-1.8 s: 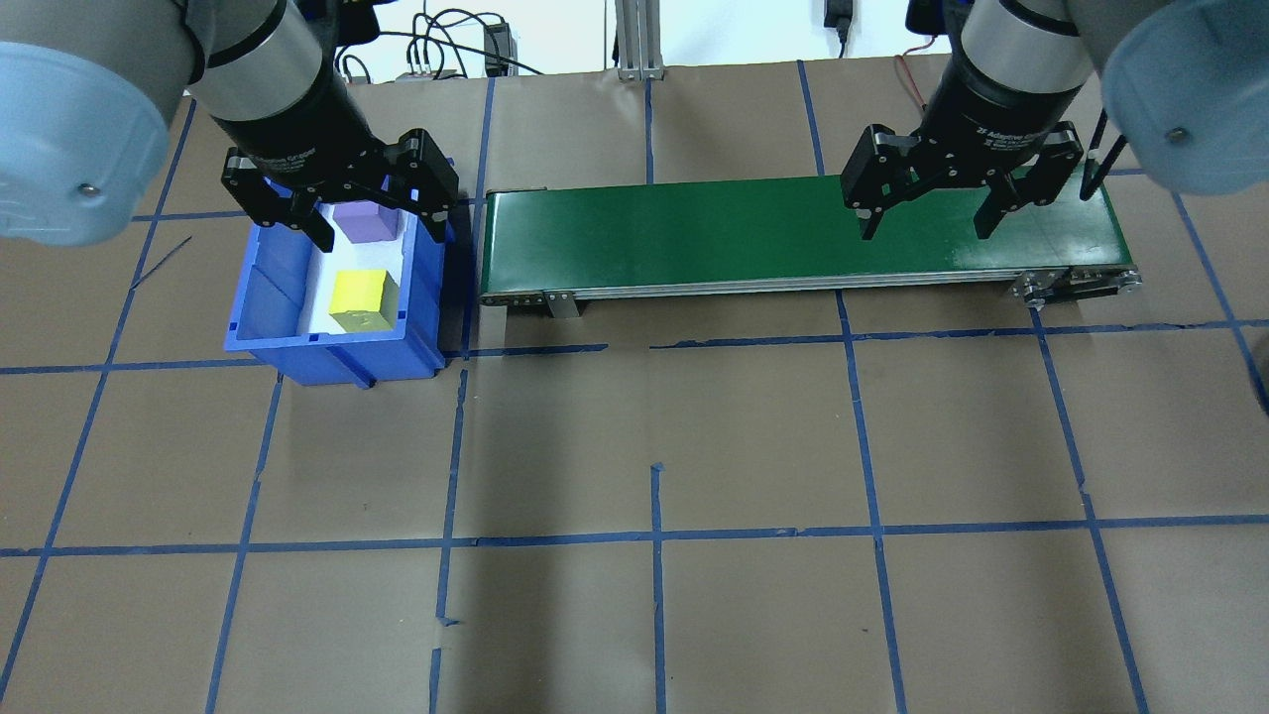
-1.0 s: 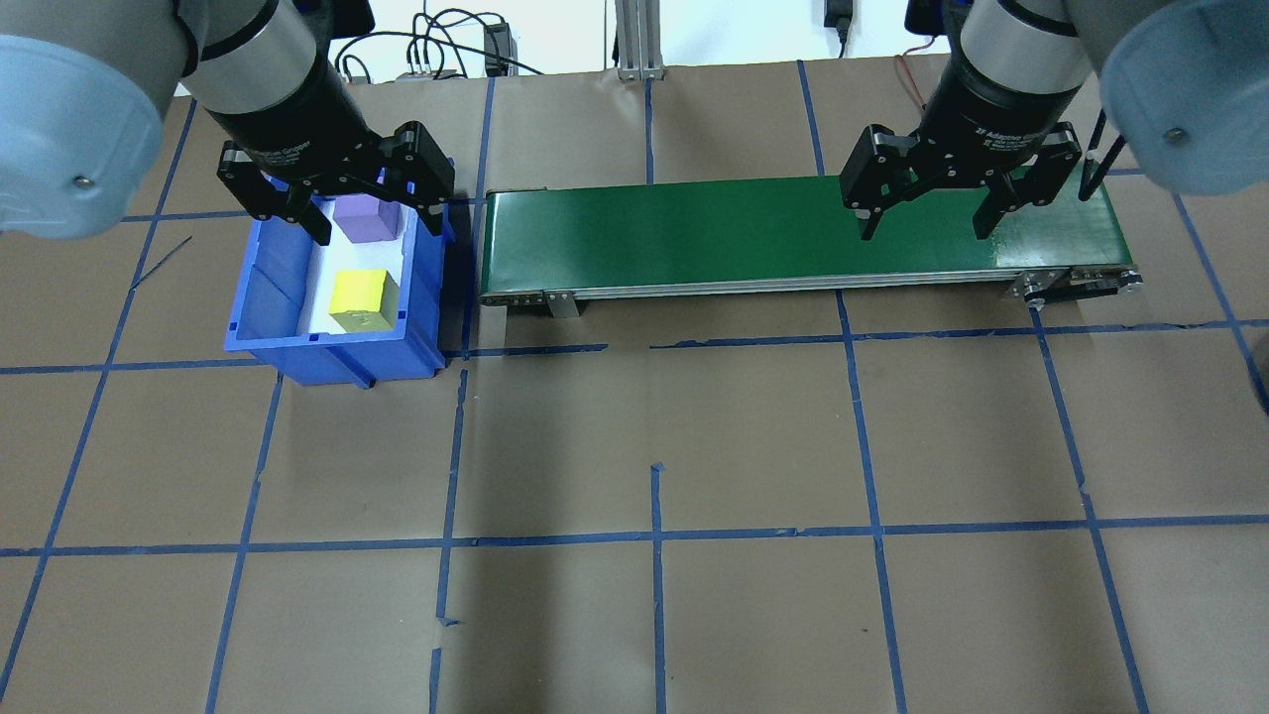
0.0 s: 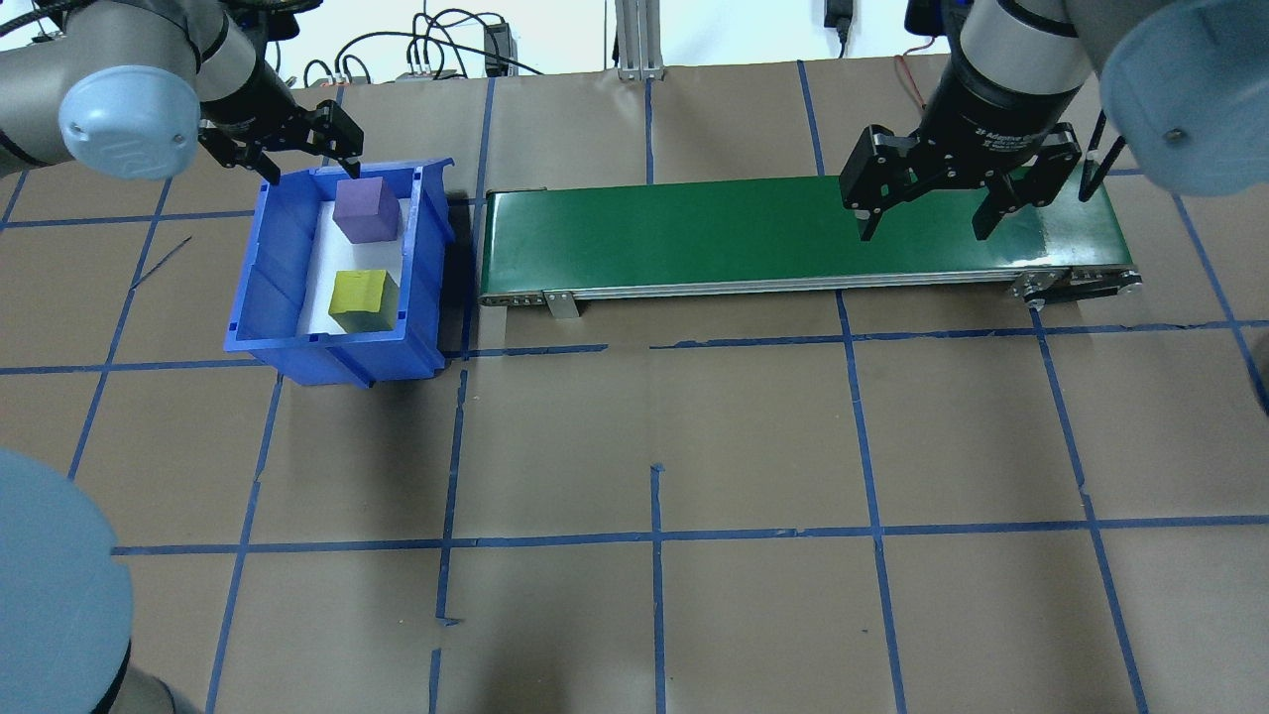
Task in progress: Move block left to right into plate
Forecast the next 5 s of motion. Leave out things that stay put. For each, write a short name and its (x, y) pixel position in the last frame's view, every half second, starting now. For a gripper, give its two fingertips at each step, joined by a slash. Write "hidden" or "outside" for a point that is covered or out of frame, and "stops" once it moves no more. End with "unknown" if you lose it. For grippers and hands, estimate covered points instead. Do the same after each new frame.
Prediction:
purple block: (367, 210) (367, 210) (367, 210) (367, 210) (364, 208) (353, 194) (387, 164) (465, 191) (534, 219) (555, 222) (582, 222)
robot's left gripper: (279, 178)/(354, 172) (305, 161)/(372, 157) (324, 182)/(387, 177) (337, 202)/(397, 197) (359, 217)/(394, 215) (347, 196)/(384, 193) (368, 162)/(410, 159) (483, 192)/(525, 190) (504, 219)/(572, 219) (503, 206)/(573, 205) (464, 189)/(541, 187)

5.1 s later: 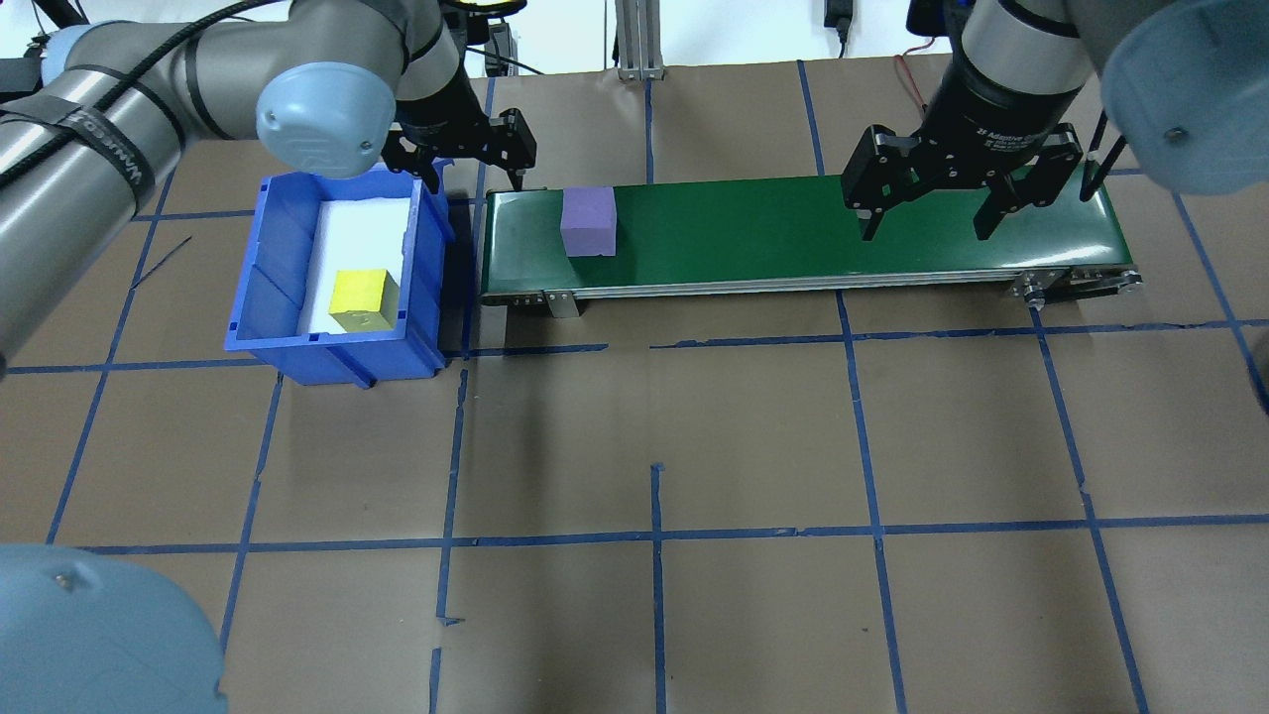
purple block: (589, 222) (614, 220) (639, 219) (664, 218) (690, 217) (716, 215) (740, 214) (767, 213) (794, 212) (820, 211) (849, 209)
robot's left gripper: (438, 187)/(515, 185) (324, 217)/(391, 219) (304, 264)/(368, 265) (316, 276)/(377, 276) (327, 289)/(386, 288) (328, 289)/(386, 289) (324, 281)/(382, 281) (319, 275)/(378, 276) (325, 287)/(385, 286) (339, 289)/(396, 287) (341, 294)/(397, 292)
robot's right gripper: (867, 231)/(975, 231) (868, 231)/(975, 232) (868, 231)/(976, 231) (878, 216)/(986, 217) (898, 145)/(996, 152) (968, 126)/(1047, 142) (985, 134)/(1051, 151) (967, 135)/(1025, 150) (961, 147)/(1018, 162) (956, 157)/(1013, 172) (955, 159)/(1011, 175)

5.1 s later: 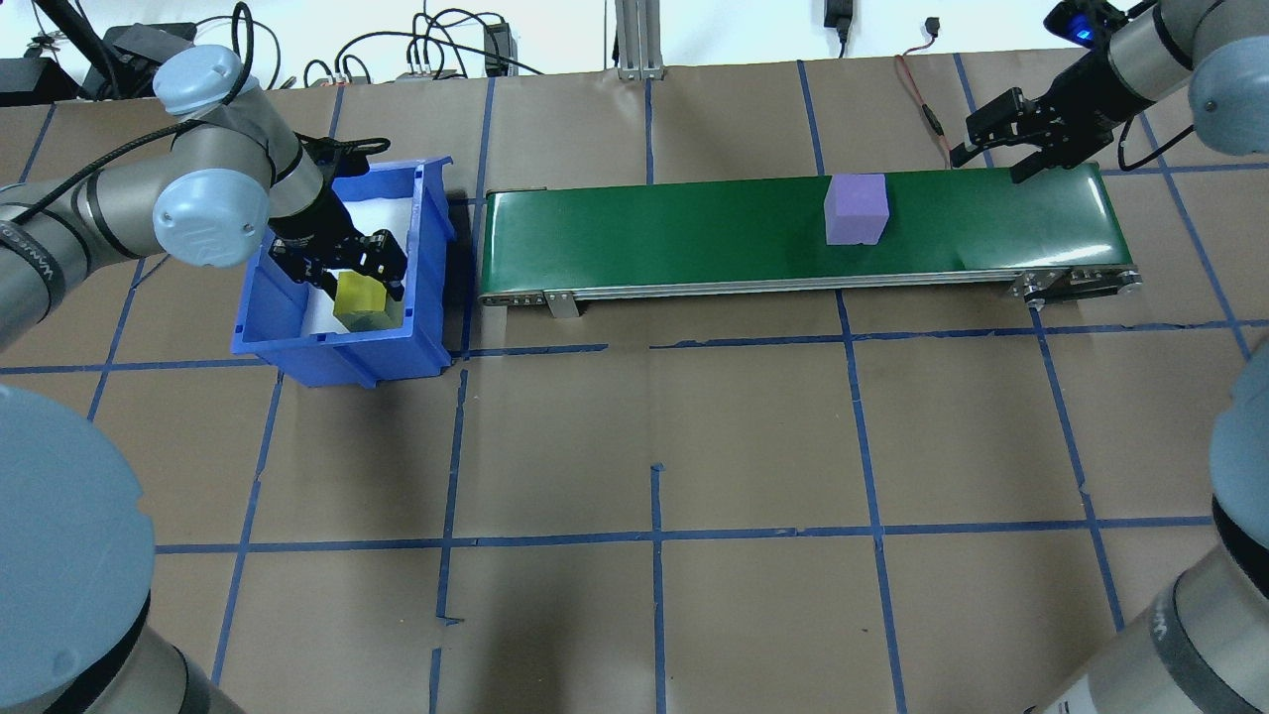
purple block: (857, 208) (882, 207) (910, 206) (937, 205) (965, 203) (990, 203) (1038, 203) (1117, 201) (1260, 259) hidden hidden
yellow block: (367, 301) (366, 301) (360, 299) (349, 277) (356, 223) (418, 196) (487, 204) (520, 222) (548, 222) (576, 221) (601, 220)
robot's left gripper: (342, 295)/(397, 293) (344, 299)/(398, 298) (352, 302)/(387, 302) (341, 278)/(378, 278) (330, 221)/(370, 220) (398, 187)/(440, 186) (493, 208)/(533, 208) (494, 216)/(562, 217) (478, 176)/(553, 177) (407, 171)/(502, 172) (356, 237)/(454, 242)
robot's right gripper: (954, 160)/(1010, 176) (953, 162)/(1009, 179) (951, 165)/(1006, 184) (952, 162)/(1008, 184) (950, 168)/(1006, 189) (957, 180)/(1012, 198) (1004, 214)/(1018, 216) (1071, 205)/(1087, 204) (1266, 267)/outside outside outside

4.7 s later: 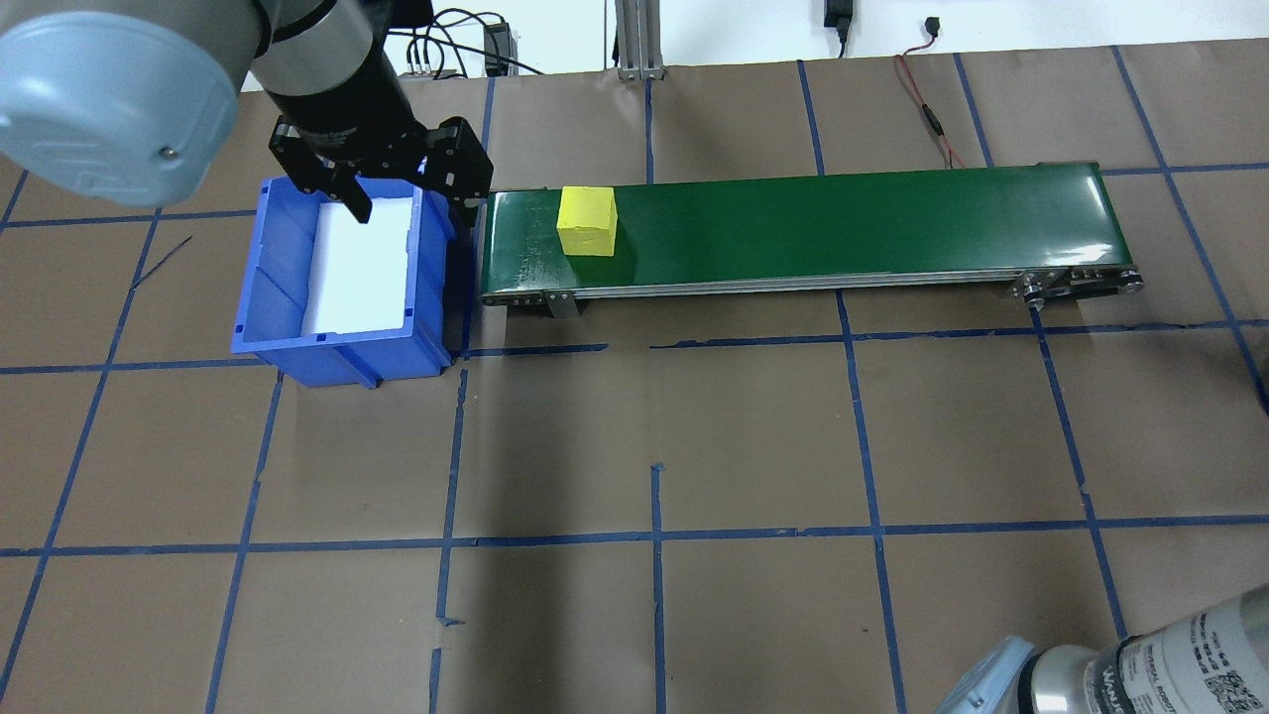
yellow block: (587, 220) (612, 220) (638, 219) (666, 217) (693, 216) (720, 215) (747, 213) (773, 212) (799, 211) (827, 209) (855, 208)
robot's left gripper: (373, 211)/(471, 214) (350, 235)/(449, 241) (343, 231)/(443, 237) (334, 229)/(434, 233) (329, 228)/(430, 232) (310, 227)/(410, 226) (309, 215)/(407, 214) (313, 204)/(408, 202) (281, 209)/(381, 205) (278, 240)/(384, 238) (307, 246)/(412, 247)
robot's right gripper: outside outside outside (1190, 253)/(1260, 252) (1009, 181)/(1073, 198) (941, 151)/(1000, 176) (930, 163)/(989, 188) (923, 170)/(980, 192) (917, 176)/(971, 196) stops

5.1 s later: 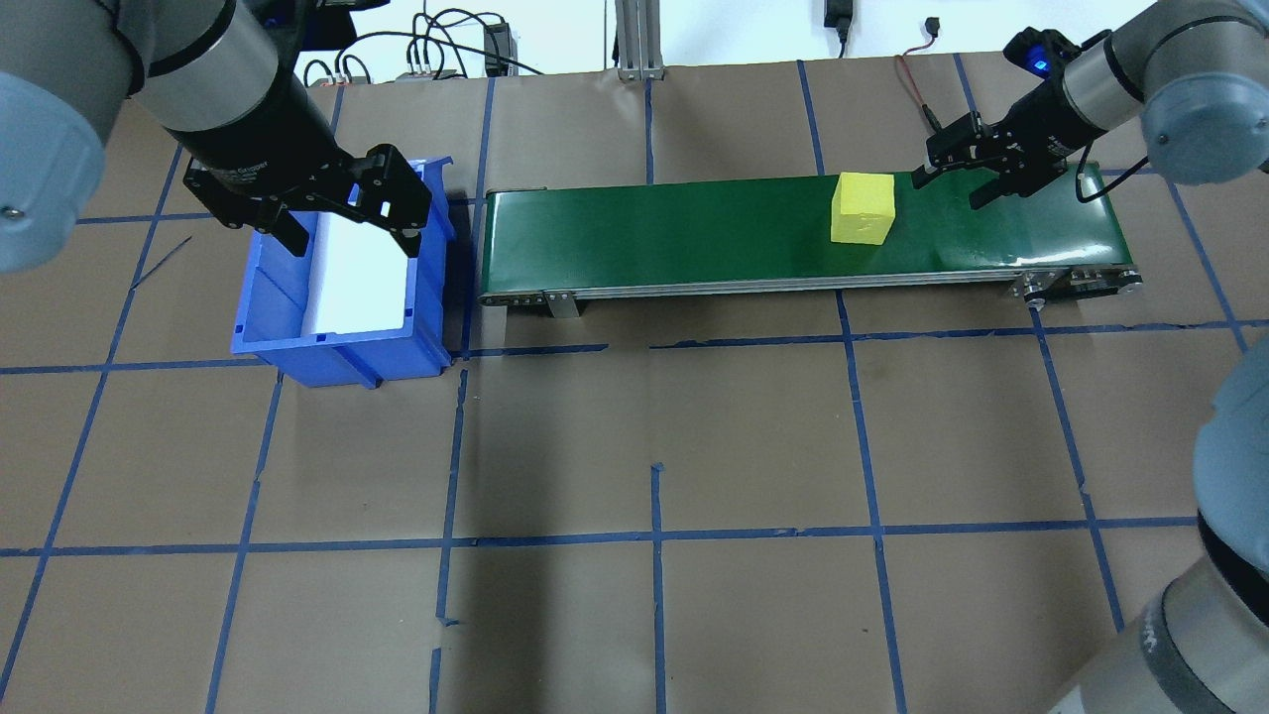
yellow block: (863, 208) (889, 206) (916, 206) (943, 205) (964, 207) (1004, 209) (1110, 257) (1267, 357) hidden hidden hidden
robot's right gripper: (915, 182)/(969, 202) (915, 180)/(969, 202) (915, 180)/(970, 204) (922, 187)/(980, 209) (932, 198)/(977, 212) (972, 217)/(991, 221) (1072, 235)/(1094, 233) outside outside outside outside

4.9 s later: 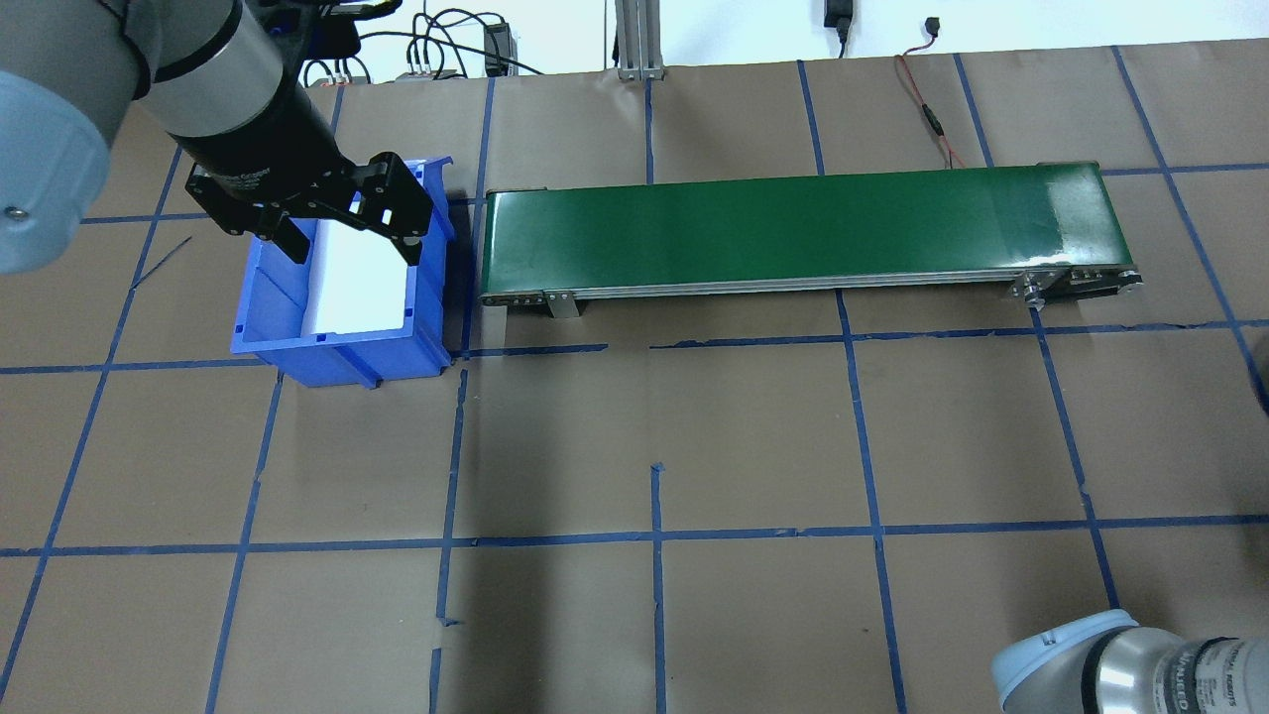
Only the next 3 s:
robot's right gripper: outside outside outside (1234, 355)/outside (966, 271)/(1064, 270) (848, 228)/(957, 232) (880, 258)/(992, 254)

